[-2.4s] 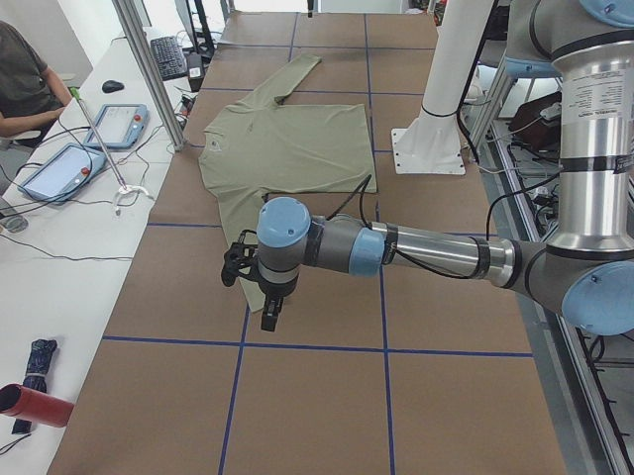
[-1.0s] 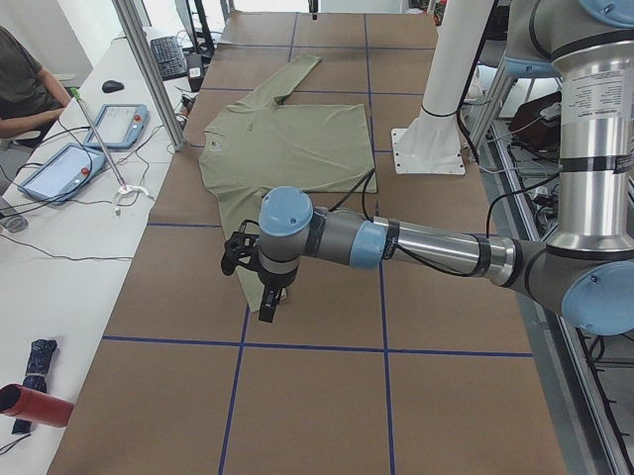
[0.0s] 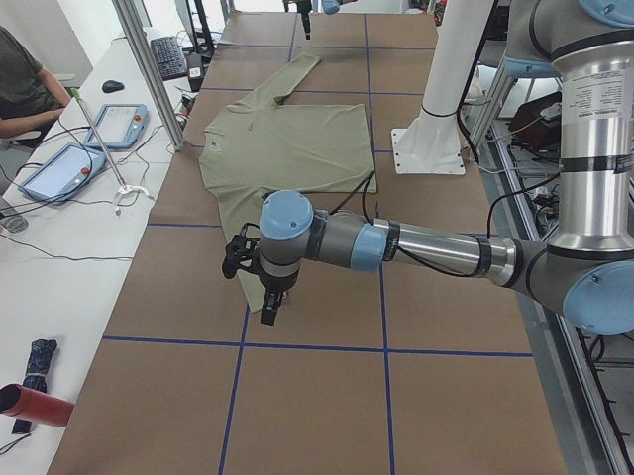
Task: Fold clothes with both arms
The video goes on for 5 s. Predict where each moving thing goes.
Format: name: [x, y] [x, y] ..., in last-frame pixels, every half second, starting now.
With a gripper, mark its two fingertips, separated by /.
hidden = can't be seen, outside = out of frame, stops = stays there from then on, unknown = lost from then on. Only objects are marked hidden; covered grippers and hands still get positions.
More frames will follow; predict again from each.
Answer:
robot's right gripper: [310, 40]/[309, 33] [309, 52]/[310, 45] [308, 57]/[310, 51] [308, 58]/[309, 54] [308, 57]/[308, 56] [305, 55]/[305, 55] [297, 52]/[297, 52] [280, 61]/[280, 60] [265, 90]/[266, 90] [261, 134]/[261, 134] [257, 150]/[259, 148]

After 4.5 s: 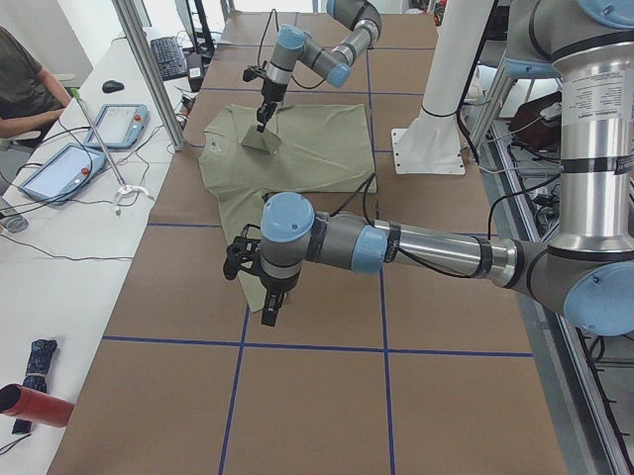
robot's left gripper: [270, 319]/[280, 285] [270, 320]/[280, 285] [268, 316]/[279, 282] [261, 310]/[276, 279] [259, 314]/[269, 285] [263, 308]/[269, 284] [262, 310]/[267, 289] [261, 309]/[265, 290] [262, 311]/[266, 293] [260, 310]/[263, 298] [261, 303]/[261, 303]
robot's right gripper: [261, 132]/[261, 132] [257, 149]/[259, 147] [256, 158]/[261, 152] [256, 136]/[267, 128] [269, 95]/[278, 90] [276, 75]/[283, 70] [277, 73]/[284, 68] [277, 72]/[284, 68] [278, 71]/[285, 66] stops

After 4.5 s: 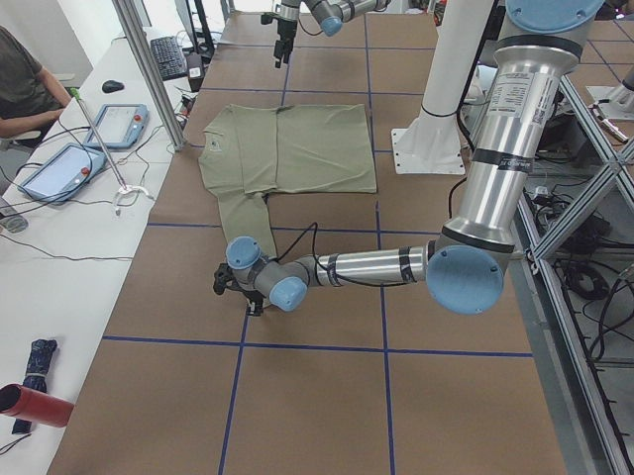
olive green long-sleeved shirt: [277, 169] [277, 169] [277, 169] [277, 169] [277, 169] [277, 169] [277, 169] [278, 165] [280, 159] [283, 153] [284, 150]
robot's left gripper: [260, 311]/[263, 297] [261, 304]/[262, 302] [260, 302]/[260, 300] [259, 310]/[262, 296] [259, 312]/[263, 297] [259, 309]/[261, 298] [259, 298]/[259, 298] [256, 256]/[256, 256] [259, 178]/[259, 178] [262, 116]/[262, 116] [278, 93]/[278, 93]
robot's right gripper: [279, 69]/[287, 65] [280, 69]/[288, 64] [280, 69]/[288, 65] [280, 69]/[288, 64] [280, 68]/[288, 64] [280, 68]/[288, 64] [281, 67]/[288, 63] [283, 66]/[290, 62] [285, 55]/[291, 50] [288, 41]/[292, 35] [290, 30]/[293, 24]

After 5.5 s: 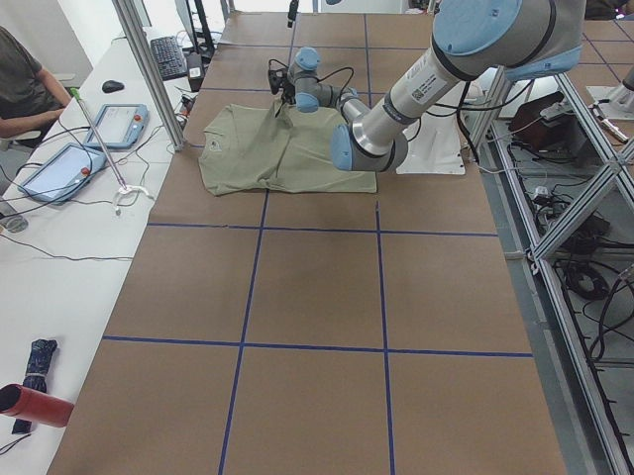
robot's left gripper: [284, 98]/[284, 98] [277, 98]/[277, 98] [272, 89]/[272, 88] [271, 91]/[271, 88] [275, 86]/[273, 73] [287, 91]/[285, 78] [299, 109]/[298, 95] [309, 117]/[308, 103] [310, 120]/[310, 105] [311, 125]/[310, 108] [311, 128]/[310, 111]
robot's right gripper: [291, 29]/[294, 22] [292, 28]/[295, 22] [292, 28]/[295, 21] [293, 28]/[296, 21] [292, 28]/[296, 22] [299, 43]/[304, 38] [315, 75]/[324, 69] [345, 95]/[355, 91] [358, 101]/[368, 96] [360, 105]/[369, 100] [360, 107]/[369, 102]

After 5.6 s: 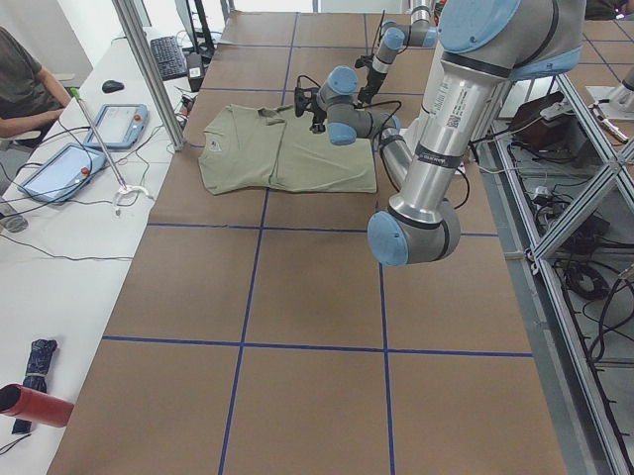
robot's left gripper: [312, 129]/[311, 112] [312, 130]/[311, 112] [312, 130]/[311, 112] [314, 131]/[313, 114] [315, 136]/[313, 118] [336, 156]/[333, 140] [362, 185]/[355, 166] [376, 194]/[367, 177] [377, 194]/[370, 181] [375, 195]/[369, 184] [373, 192]/[371, 189]

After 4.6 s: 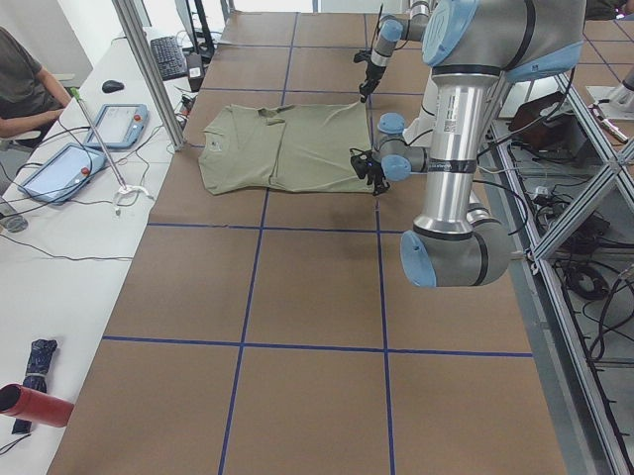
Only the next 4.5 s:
olive green long-sleeved shirt: [285, 148] [286, 148] [287, 147] [292, 146] [301, 146] [308, 147] [296, 149] [285, 151] [275, 152] [272, 152]
robot's left gripper: [375, 195]/[369, 185] [372, 191]/[372, 190] [374, 179]/[373, 179] [387, 173]/[386, 173] [399, 171]/[399, 171] [395, 158]/[394, 157] [341, 148]/[341, 147] [285, 159]/[285, 158] [254, 175]/[254, 174] [240, 182]/[240, 181]
robot's right gripper: [363, 103]/[364, 102] [363, 103]/[364, 102] [363, 102]/[364, 102] [374, 102]/[374, 102] [387, 96]/[388, 96] [381, 88]/[382, 88] [353, 84]/[353, 84] [310, 89]/[310, 89] [279, 92]/[279, 91] [264, 100]/[264, 99]

